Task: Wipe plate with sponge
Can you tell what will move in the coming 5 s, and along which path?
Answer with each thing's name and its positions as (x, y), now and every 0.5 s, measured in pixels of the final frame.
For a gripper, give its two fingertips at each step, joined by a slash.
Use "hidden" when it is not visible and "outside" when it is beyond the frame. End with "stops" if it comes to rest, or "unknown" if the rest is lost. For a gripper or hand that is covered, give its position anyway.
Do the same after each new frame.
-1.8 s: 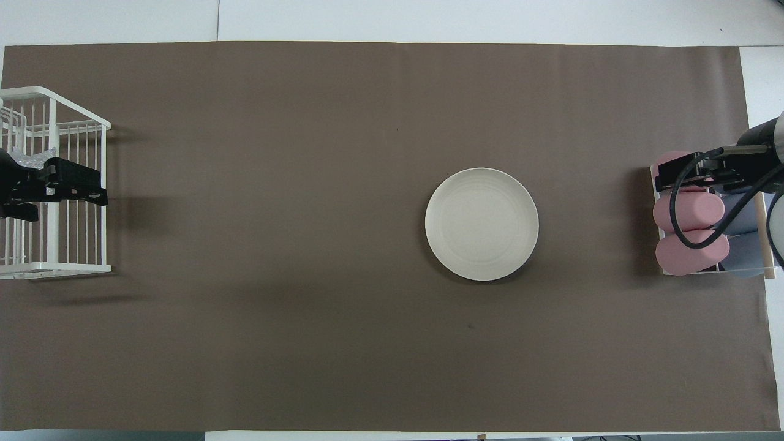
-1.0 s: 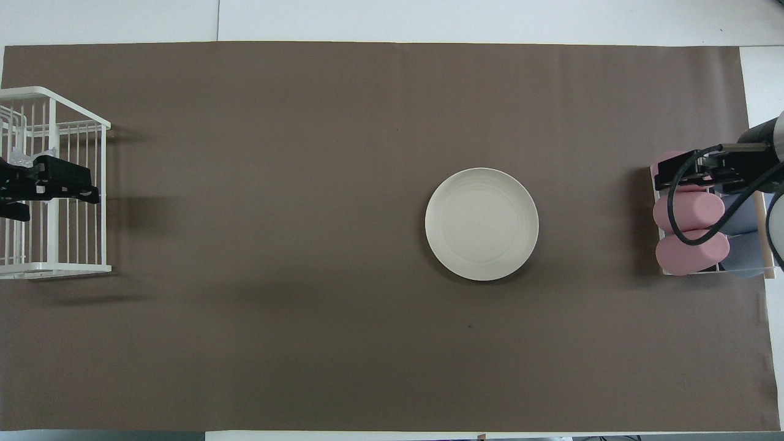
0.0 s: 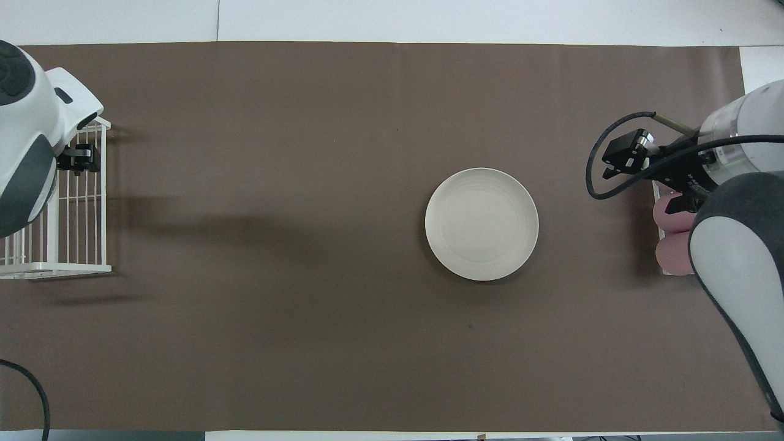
silver mesh sponge: hidden hidden hidden hidden hidden hidden (183, 183) (270, 201) (319, 227) (330, 233) (334, 235)
robot's left gripper: (73, 168)/outside (71, 161)/(3, 148) (65, 166)/(9, 157) (39, 165)/(33, 164) (24, 158)/(20, 158) (99, 169)/(95, 170) (166, 159)/(164, 162) (260, 185)/(260, 188) (302, 214)/(302, 215) (320, 221)/(320, 222) (319, 221)/(320, 222)
robot's right gripper: (667, 204)/(609, 172) (597, 229)/(557, 177) (545, 250)/(522, 189) (538, 248)/(515, 186) (532, 251)/(508, 189) (526, 254)/(504, 192) (501, 252)/(485, 188) (479, 266)/(460, 204) (432, 244)/(416, 185) (372, 253)/(357, 192) (355, 256)/(342, 197)

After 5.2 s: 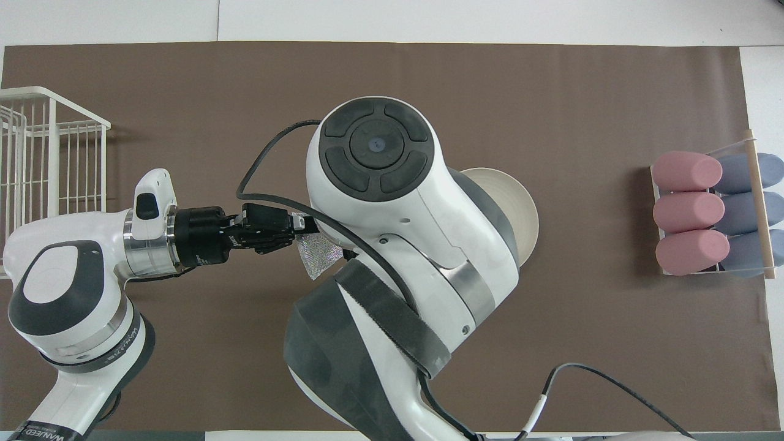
silver mesh sponge: (332, 236) (331, 236) (332, 234) (354, 228) (407, 230) (459, 237) (467, 240) (494, 234) (481, 238) (452, 246) (496, 225)
robot's left gripper: (319, 221)/(319, 222) (319, 222)/(319, 223) (318, 222)/(319, 223) (311, 215)/(313, 233) (304, 209)/(306, 232) (295, 230)/(277, 248) (265, 252)/(232, 259) (225, 253)/(182, 252) (218, 249)/(175, 249) stops
robot's right gripper: (356, 261)/(344, 201) (348, 238)/(344, 221) (344, 232)/(343, 227) (370, 213)/(369, 209) (424, 223)/(423, 219) (468, 230)/(467, 227) (472, 235)/(470, 232) (510, 223)/(509, 220) (496, 229)/(494, 226) (452, 241)/(450, 238) (509, 215)/(507, 213)

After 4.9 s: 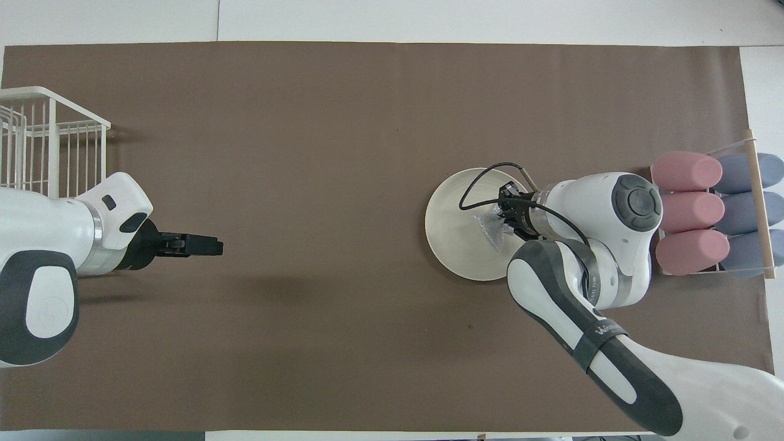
silver mesh sponge: (499, 224) (486, 231) (452, 240) (429, 232) (392, 238) (349, 259) (354, 256) (356, 255) stops
robot's left gripper: (218, 247)/(175, 247) (219, 246)/(175, 247) (219, 244)/(175, 246) (219, 244)/(175, 246) (247, 219)/(217, 235) (273, 209)/(264, 227) (303, 221)/(294, 232) (339, 235)/(323, 243) (345, 238)/(338, 241) stops
robot's right gripper: (501, 218)/(499, 215) (490, 222)/(488, 220) (449, 236)/(448, 233) (431, 226)/(430, 223) (410, 222)/(409, 218) (371, 250)/(370, 245) (374, 247)/(373, 243) (374, 247)/(373, 242) (374, 247)/(373, 242) (374, 245)/(373, 241) (411, 248)/(391, 209)

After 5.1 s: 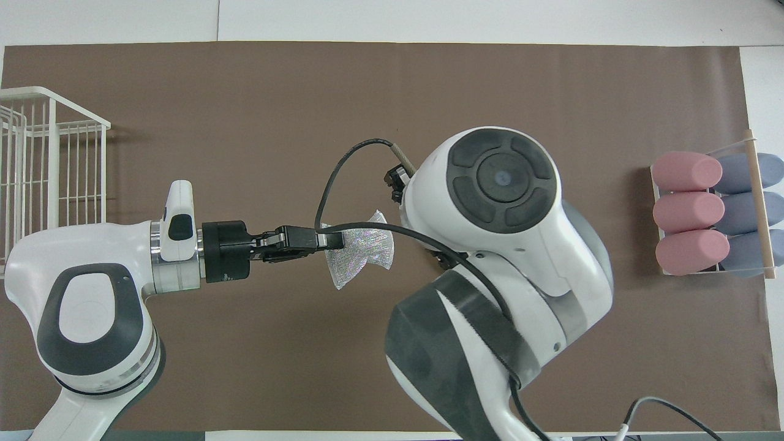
silver mesh sponge: (359, 250) (332, 264) (287, 268) (222, 271) hidden hidden hidden (11, 168) hidden (28, 173) (28, 173)
robot's left gripper: (339, 237)/(339, 238) (319, 252)/(318, 253) (283, 258)/(281, 258) (230, 254)/(227, 255) (155, 252)/(152, 252) (90, 226)/(86, 226) (47, 182)/(44, 182) (16, 161)/(14, 160) (45, 162)/(42, 161) (48, 163)/(44, 163) (66, 163)/(27, 160)
robot's right gripper: (434, 242)/(404, 198) (570, 189)/(512, 168) (648, 192)/(586, 187) (670, 189)/(607, 190) (702, 187)/(636, 191) (722, 192)/(655, 199) (745, 191)/(677, 197) stops

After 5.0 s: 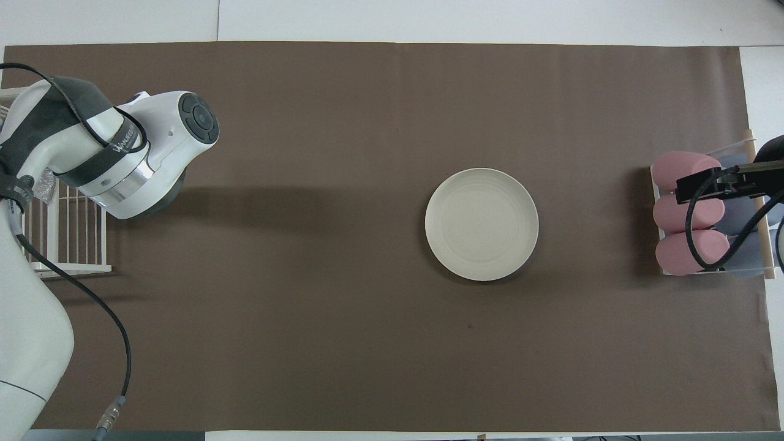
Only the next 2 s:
robot's left gripper: (65, 163)/(29, 160) (80, 155)/(14, 152) (81, 145)/(8, 155) (68, 166)/outside (99, 199)/(30, 214)

